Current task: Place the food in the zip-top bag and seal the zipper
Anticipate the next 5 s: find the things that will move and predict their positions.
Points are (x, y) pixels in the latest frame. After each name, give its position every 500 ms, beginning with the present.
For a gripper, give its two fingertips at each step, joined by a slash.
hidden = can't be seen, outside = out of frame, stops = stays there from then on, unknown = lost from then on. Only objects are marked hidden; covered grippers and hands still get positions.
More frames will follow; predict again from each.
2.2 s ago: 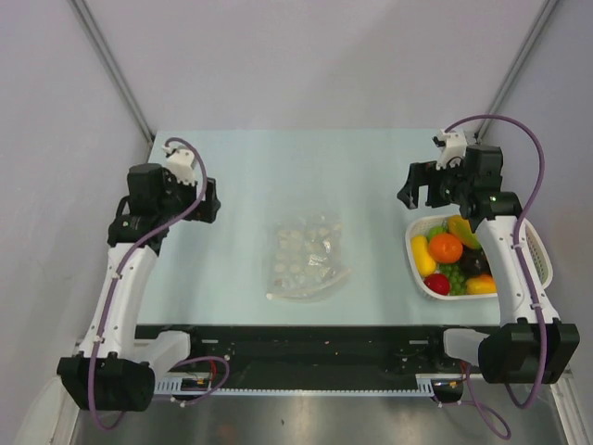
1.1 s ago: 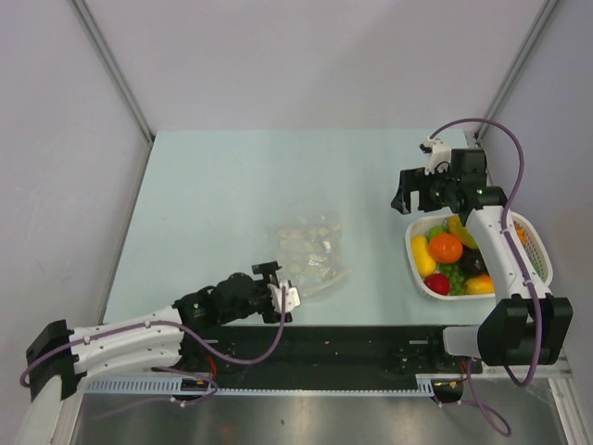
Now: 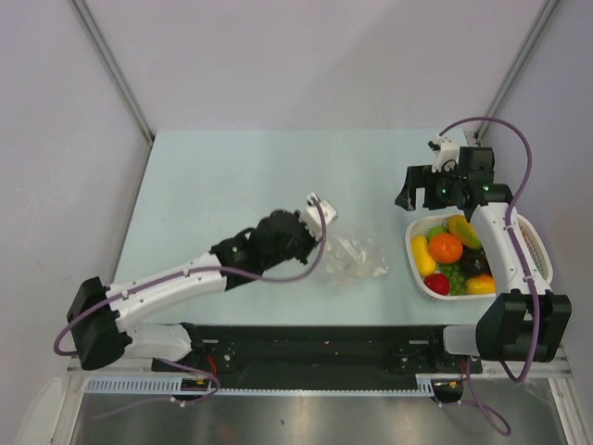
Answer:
clear zip-top bag: (347, 258) (306, 230) (296, 232) (306, 232) (311, 234) (313, 238) (321, 235) (338, 243) stops
orange: (446, 248) (446, 248) (446, 248) (446, 248) (446, 248) (446, 248) (446, 248) (446, 248) (445, 248) (445, 249) (399, 216)
robot's left gripper: (320, 236)/(320, 236) (286, 212)/(286, 212) (316, 231)/(316, 231) (310, 223)/(313, 223) (295, 199)/(321, 213) (292, 210)/(317, 227) (303, 231)/(303, 231) (324, 234)/(324, 234) stops
robot's right gripper: (396, 201)/(424, 198) (385, 190)/(408, 187) (344, 220)/(363, 218) (341, 228)/(341, 228) (331, 222)/(331, 222) (329, 223)/(329, 223) (336, 211)/(339, 210) (401, 209)/(426, 200) (429, 245)/(457, 232) (430, 256)/(455, 241) (407, 211)/(429, 196)

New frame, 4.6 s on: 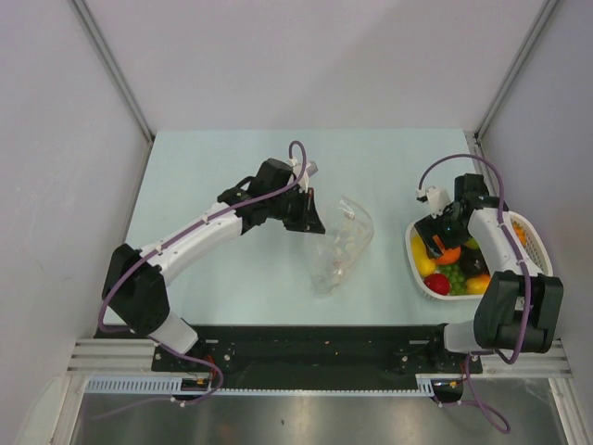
clear zip-top bag: (340, 245) (339, 245) (337, 246) (335, 247) (333, 246) stops
orange: (445, 249) (385, 205) (347, 211) (332, 250) (329, 265) stops
orange-green papaya: (465, 232) (465, 232) (465, 232) (465, 232) (466, 232) (467, 233) (450, 211) (386, 204) (332, 221) (333, 237) (334, 237)
robot's left gripper: (324, 231)/(324, 231) (323, 230)/(323, 230) (322, 230)/(322, 230) (320, 231)/(320, 231) (318, 232)/(318, 232) (313, 230)/(313, 230) (312, 231)/(312, 231) (312, 227)/(312, 227) stops
robot's right gripper: (431, 255)/(454, 241) (387, 201)/(407, 184) (328, 229)/(337, 207) (358, 204)/(376, 182) (438, 217)/(467, 206) (446, 229)/(473, 219) (448, 226)/(465, 219) (354, 195)/(365, 177) (316, 230)/(326, 205) (359, 183)/(382, 162) (453, 227)/(485, 224)

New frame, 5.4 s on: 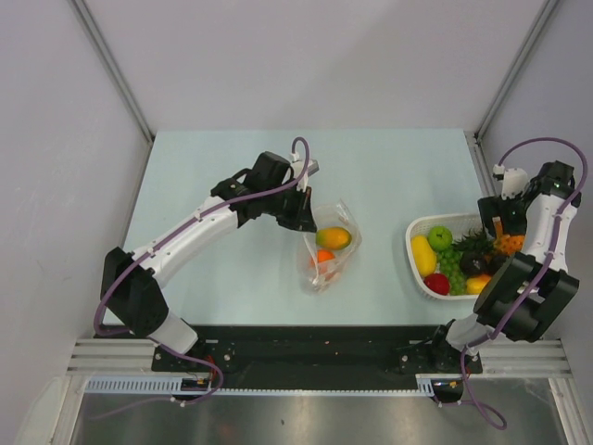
dark purple round fruit: (473, 262) (472, 263) (470, 263) (467, 257) (464, 253) (464, 253) (463, 253) (462, 252) (424, 238) (331, 207) (330, 242)
robot's right gripper: (485, 238)/(519, 232) (461, 261)/(488, 248) (462, 272)/(485, 260) (433, 220)/(447, 209) (345, 225)/(350, 211) (395, 225)/(415, 204) (467, 263)/(498, 253) (453, 264)/(478, 255) (441, 236)/(461, 228) (327, 221)/(334, 199) (330, 231)/(344, 205)

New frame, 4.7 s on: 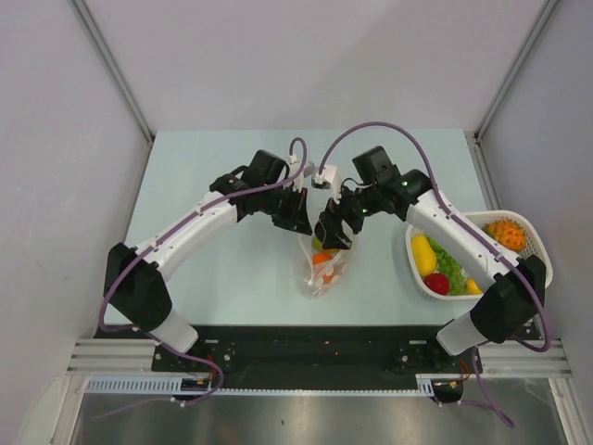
dark purple round fruit: (327, 231) (333, 251) (334, 252) (334, 252) (335, 253) (337, 255) stops
green apple: (439, 237) (439, 237) (439, 237) (440, 239) (441, 239) (438, 225) (366, 204) (323, 239) (322, 259) stops
robot's right gripper: (323, 245)/(332, 220) (385, 197)/(411, 181) (420, 247)/(435, 247) (431, 236)/(456, 237) (431, 237)/(454, 238) (432, 232)/(450, 233) (353, 195)/(365, 183) (324, 221)/(342, 198) (414, 234)/(441, 231) (415, 247)/(438, 249) (419, 247)/(431, 248)

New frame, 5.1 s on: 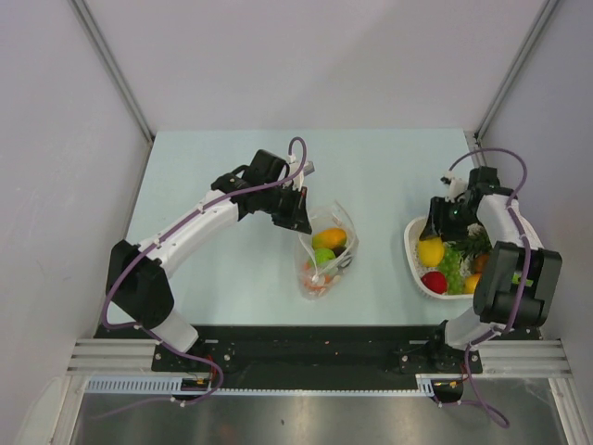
yellow mango: (430, 247) (377, 183) (326, 228) (320, 233) (313, 238) (311, 240) (311, 240) (311, 240) (311, 240) (309, 242) (306, 244)
green grape bunch: (451, 270) (451, 270) (451, 270) (451, 270) (451, 270) (452, 265) (453, 258) (432, 209) (357, 194) (322, 226) (328, 240)
brown kiwi: (483, 264) (483, 264) hidden hidden (483, 264) (482, 264) (482, 264) (460, 265) (443, 266) hidden hidden
robot's right gripper: (423, 238)/(437, 239) (361, 175)/(373, 165) (321, 234)/(328, 217) (332, 222)/(349, 188) (429, 231)/(452, 220) (441, 261)/(464, 259) (447, 267)/(450, 266) (446, 198)/(448, 198) (341, 185)/(343, 183) (318, 235)/(325, 225) (335, 213)/(362, 192)

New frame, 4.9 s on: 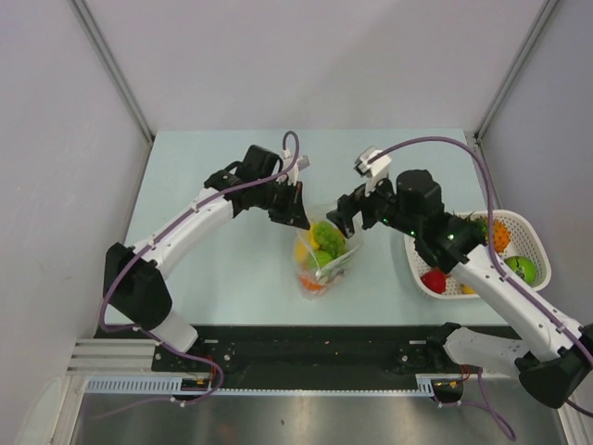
clear zip-top bag: (324, 251) (322, 253) (316, 252) (311, 255) stops
yellow mango: (307, 243) (303, 250) (302, 260) (300, 266) (299, 269) stops
green grape bunch: (329, 239) (326, 242) (318, 239) (310, 243) (305, 245) stops
red apple: (433, 282) (433, 282) (433, 282) (433, 282) (433, 282) (433, 282) (433, 282) (436, 282) (442, 283) (446, 284) (442, 269)
robot's left gripper: (309, 227)/(309, 227) (308, 230)/(308, 230) (290, 222)/(305, 242) (308, 244)/(306, 282) (308, 255)/(307, 277) (305, 269)/(305, 269) stops
robot's right gripper: (327, 215)/(353, 192) (351, 229)/(351, 229) (312, 210)/(312, 210) (290, 218)/(290, 218) (290, 219)/(290, 219) (367, 184)/(382, 167) (429, 277)/(448, 266) (431, 280)/(448, 272) (427, 283)/(447, 274) (435, 282)/(455, 273) (436, 270)/(451, 264)

